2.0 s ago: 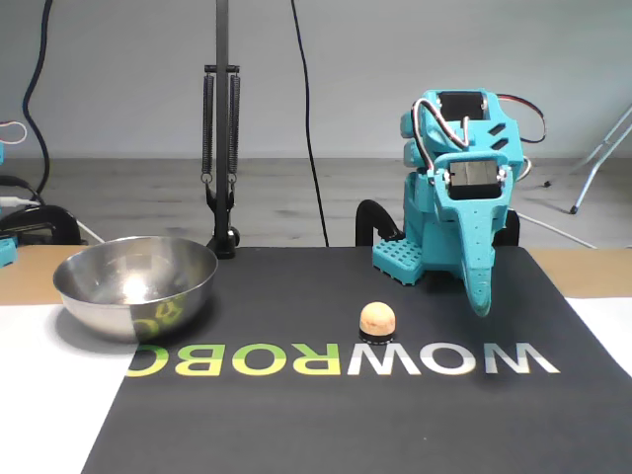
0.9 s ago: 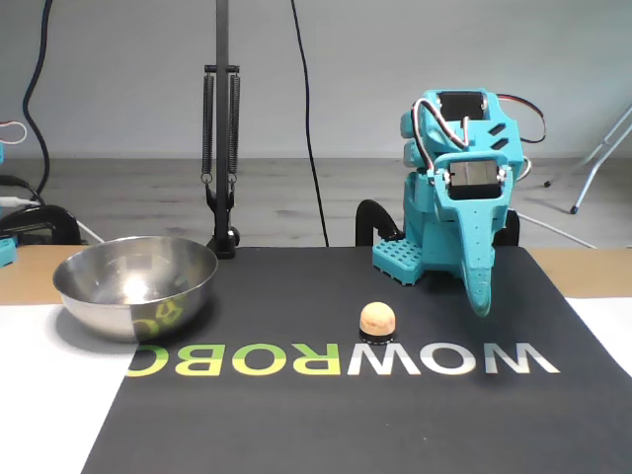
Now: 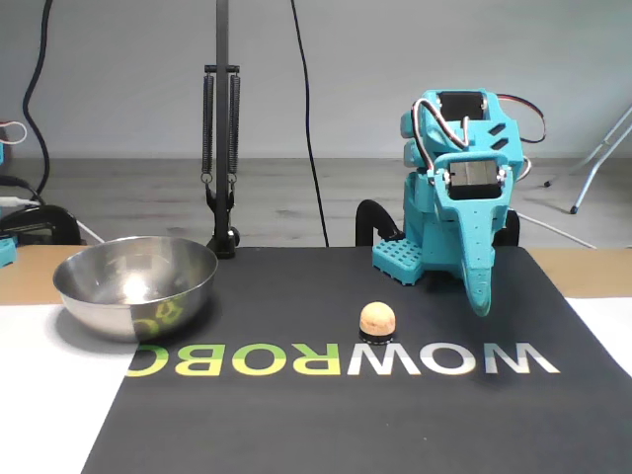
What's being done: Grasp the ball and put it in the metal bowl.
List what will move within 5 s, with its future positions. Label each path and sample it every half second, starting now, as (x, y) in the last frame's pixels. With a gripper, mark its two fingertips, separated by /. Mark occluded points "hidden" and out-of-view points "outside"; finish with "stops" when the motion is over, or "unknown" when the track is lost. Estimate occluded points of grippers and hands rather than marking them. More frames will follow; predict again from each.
gripper: (480, 309)/(480, 309) (480, 309)/(480, 309) (483, 309)/(483, 309) (479, 309)/(479, 309) (473, 286)/(473, 286) (466, 219)/(466, 219) (433, 201)/(433, 201) (401, 193)/(401, 193) (398, 212)/(428, 216) (400, 216)/(441, 221) (396, 236)/(438, 242)

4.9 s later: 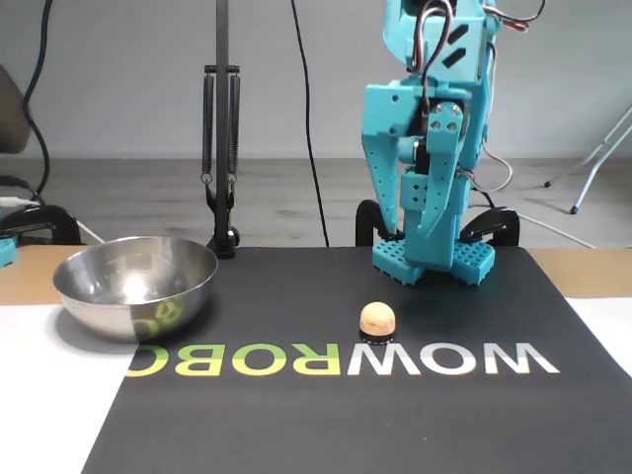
gripper: (396, 234)/(438, 240) (398, 240)/(439, 245) (401, 247)/(441, 253) (389, 260)/(428, 267) (381, 266)/(418, 274) (364, 284)/(399, 294) (363, 284)/(403, 295) (364, 283)/(433, 302) (365, 283)/(434, 302) (360, 294)/(429, 314) (368, 301)/(438, 320)

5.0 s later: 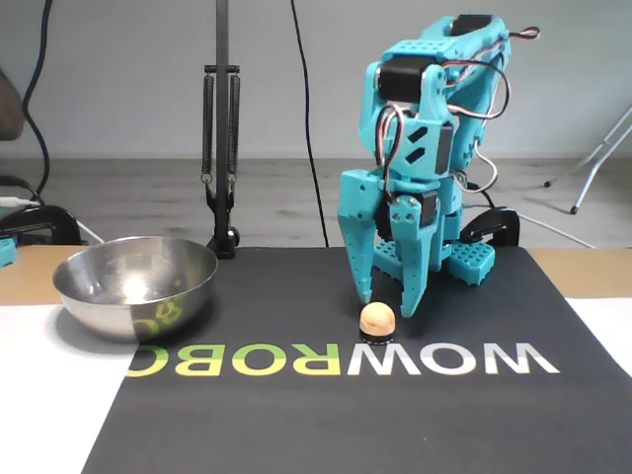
gripper: (368, 301)/(438, 320) (376, 304)/(447, 321) (373, 310)/(444, 328) (372, 309)/(445, 328) (372, 309)/(445, 328) (372, 309)/(445, 328) (371, 308)/(444, 327) (371, 309)/(444, 328) (365, 316)/(439, 336) (360, 318)/(433, 338) (359, 318)/(431, 339)

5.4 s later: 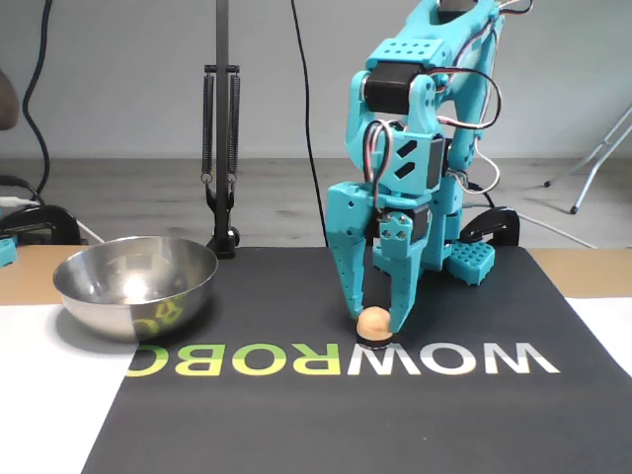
peach ball with black base: (374, 328) (374, 328) (370, 324) (335, 279) (299, 238) (253, 215) (267, 340) (273, 343) stops
gripper: (359, 320)/(419, 337) (359, 321)/(412, 336) (356, 320)/(408, 334) (310, 290)/(363, 307) (294, 227)/(335, 243) (245, 210)/(253, 226) (204, 210)/(186, 223) (223, 250)/(215, 271) (252, 280)/(255, 306) (254, 292)/(257, 322) (261, 308)/(271, 351)

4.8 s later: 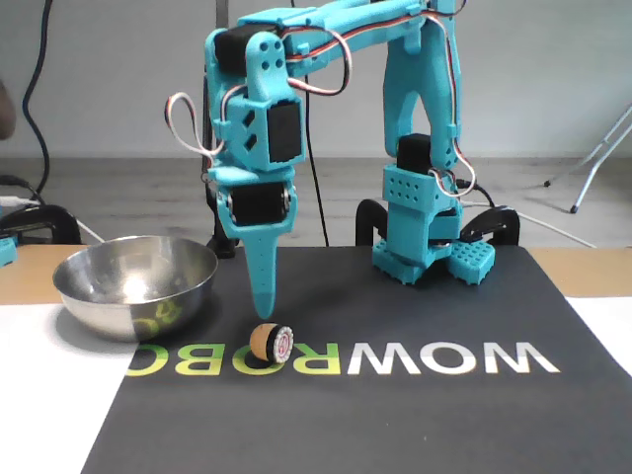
peach ball with black base: (272, 344) (272, 344) (271, 344) (270, 344) (263, 336) (252, 321) (218, 281) (156, 215) (133, 220) (126, 250) (122, 259)
gripper: (261, 296)/(269, 338) (266, 318)/(277, 362) (274, 337)/(289, 385) (282, 345)/(298, 395) (279, 353)/(291, 391) (269, 349)/(278, 386) (257, 297)/(261, 326) (175, 234)/(149, 243) (138, 235)/(101, 244) (142, 268)/(104, 284) (143, 276)/(106, 294)

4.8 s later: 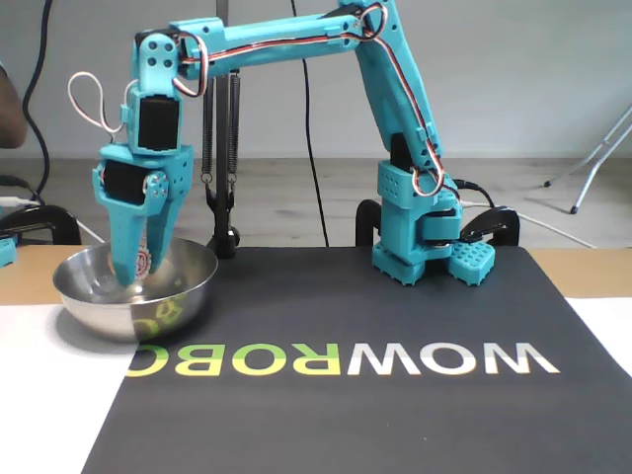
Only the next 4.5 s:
peach ball with black base: (129, 260) (116, 259) (119, 264) (138, 291) stops
gripper: (145, 275)/(108, 293) (128, 276)/(89, 291) (128, 275)/(82, 293) (128, 275)/(81, 293) (128, 274)/(127, 274) (153, 297)/(152, 297) (220, 277)/(220, 277) (346, 272)/(346, 273) (447, 290)/(448, 291) (500, 340)/(500, 341)

